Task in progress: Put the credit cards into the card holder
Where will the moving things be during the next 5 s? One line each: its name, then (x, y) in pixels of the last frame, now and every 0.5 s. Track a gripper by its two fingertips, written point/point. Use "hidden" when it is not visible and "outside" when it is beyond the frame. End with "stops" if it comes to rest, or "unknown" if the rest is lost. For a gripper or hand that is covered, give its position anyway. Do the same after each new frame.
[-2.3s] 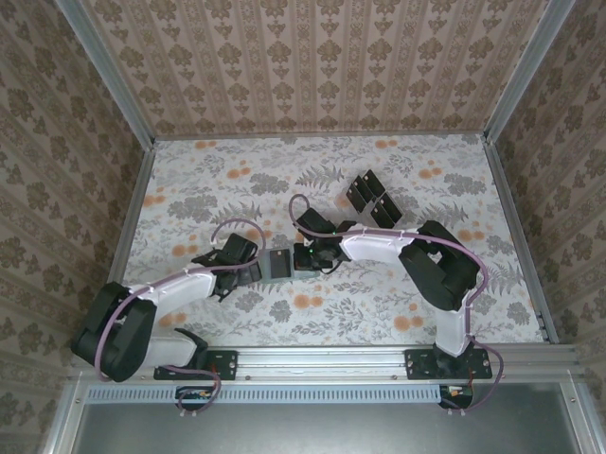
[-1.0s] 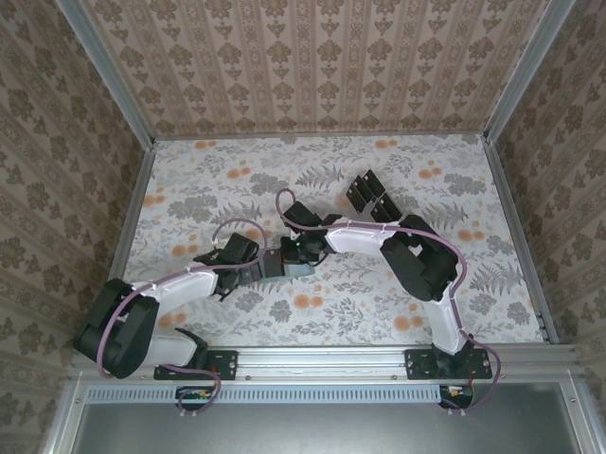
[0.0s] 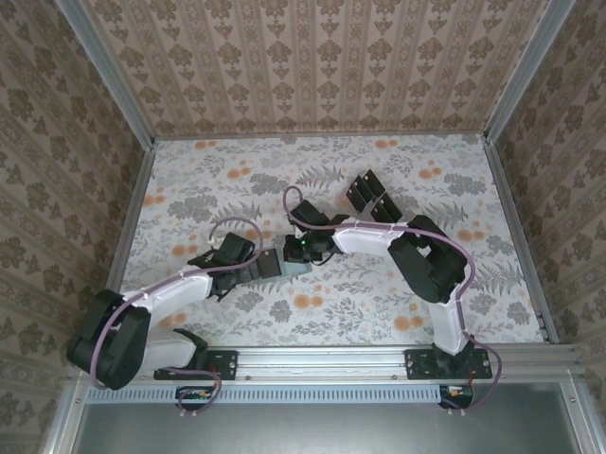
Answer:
robot's right gripper: (287, 257)/(288, 258) (301, 267)/(302, 267) (292, 258)/(293, 258) (290, 256)/(291, 256) (291, 259)/(292, 259) (289, 262)/(290, 262) (287, 265)/(288, 265) (285, 264)/(286, 264) (285, 264)/(286, 264) (295, 244)/(298, 244) (310, 245)/(326, 243)

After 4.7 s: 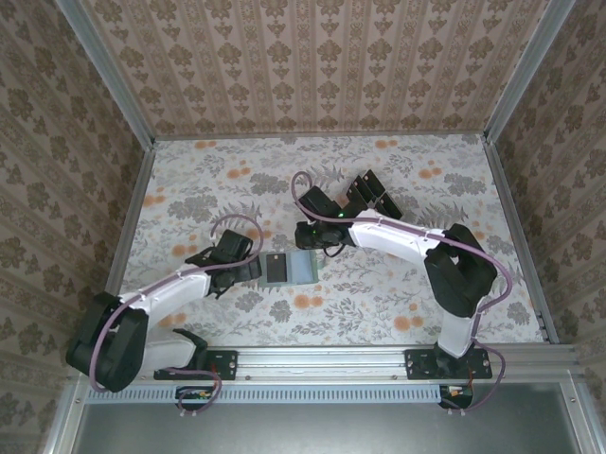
green card holder: (289, 268) (289, 268) (289, 267) (289, 266) (291, 264) (300, 261) stops
robot's left gripper: (218, 271)/(251, 265) (230, 262)/(261, 256) (249, 257)/(276, 250) (256, 258)/(282, 250) (270, 251)/(294, 244) (291, 252)/(315, 247) (304, 251)/(329, 247) (287, 234)/(311, 227) (255, 246)/(283, 238) (250, 261)/(281, 258) (258, 255)/(289, 254)
robot's right gripper: (301, 240)/(308, 240) (307, 251)/(321, 251) (307, 266)/(313, 266) (310, 268)/(315, 268) (309, 267)/(314, 267) (323, 245)/(327, 246) (347, 244)/(352, 246) (321, 260)/(326, 261) (312, 262)/(315, 263) stops

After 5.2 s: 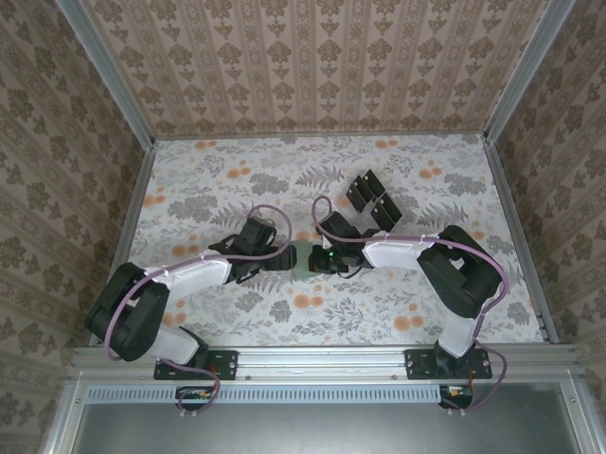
robot's right gripper: (311, 267)/(313, 267) (311, 267)/(313, 267) (312, 256)/(317, 257) (319, 239)/(330, 240) (324, 246)/(331, 246) (326, 247)/(330, 247) (326, 247)/(327, 247) (314, 248)/(315, 248) (306, 254)/(307, 254) stops

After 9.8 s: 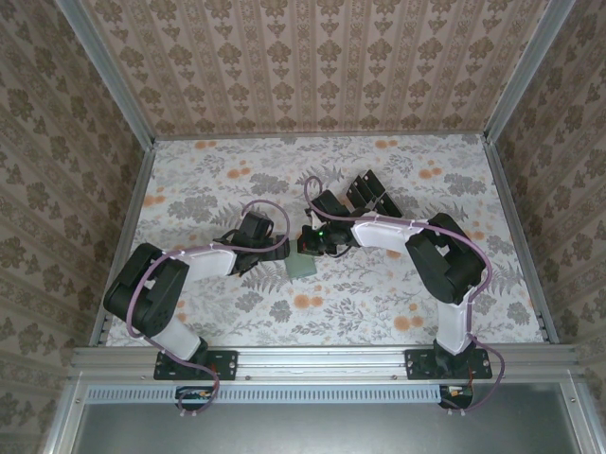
robot's left gripper: (252, 248)/(282, 246) (252, 248)/(282, 246) (252, 248)/(282, 246) (252, 248)/(282, 246) (251, 246)/(281, 242) (239, 214)/(269, 208) (211, 201)/(243, 195) (177, 220)/(214, 215) (164, 225)/(200, 220) (183, 221)/(217, 221) (184, 212)/(217, 213)
robot's right gripper: (299, 250)/(300, 251) (298, 254)/(299, 254) (297, 255)/(298, 255) (298, 256)/(299, 256) (290, 252)/(301, 254) (289, 214)/(310, 218) (349, 173)/(379, 181) (415, 177)/(449, 191) (429, 191)/(463, 204) (426, 202)/(460, 211) (415, 216)/(448, 221)

